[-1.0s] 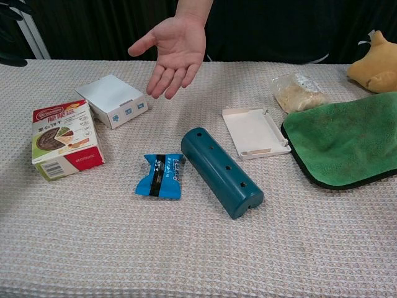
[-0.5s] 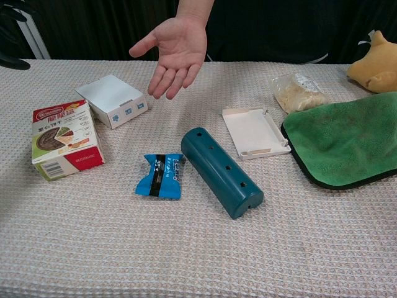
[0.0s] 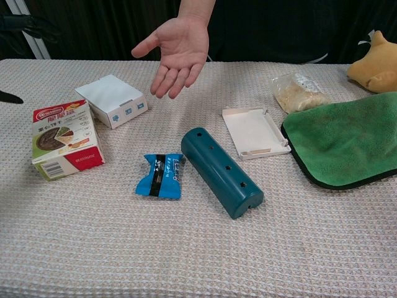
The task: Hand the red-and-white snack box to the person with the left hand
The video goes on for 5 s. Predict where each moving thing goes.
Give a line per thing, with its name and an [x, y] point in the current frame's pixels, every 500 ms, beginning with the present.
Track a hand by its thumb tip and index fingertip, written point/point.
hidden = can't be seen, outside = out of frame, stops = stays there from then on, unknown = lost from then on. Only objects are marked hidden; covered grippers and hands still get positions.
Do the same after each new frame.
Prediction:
red-and-white snack box: [67, 139] [67, 139] [67, 139] [67, 139] [67, 139] [65, 136] [64, 119] [50, 34] [140, 6] [146, 34] [157, 30]
white cardboard box with blue icons: [112, 101] [112, 101] [112, 101] [112, 101] [112, 101] [112, 101] [113, 101] [119, 97] stops
black-and-silver robot hand: [22, 102]/[56, 40] [24, 144]/[101, 101] [24, 147]/[105, 119] [15, 147]/[99, 125] [23, 154]/[104, 134] [31, 157]/[106, 136] [31, 137]/[104, 115] [17, 55]/[96, 15] [123, 31]/[179, 0] [131, 58]/[184, 15] [130, 51]/[192, 1]
human hand: [133, 54]/[153, 93] [135, 55]/[155, 94] [137, 55]/[157, 95] [137, 56]/[157, 95] [137, 56]/[156, 95] [136, 57]/[155, 95] [134, 57]/[153, 96] [130, 57]/[147, 96] [118, 53]/[132, 91] [116, 45]/[121, 80] [118, 45]/[118, 66]

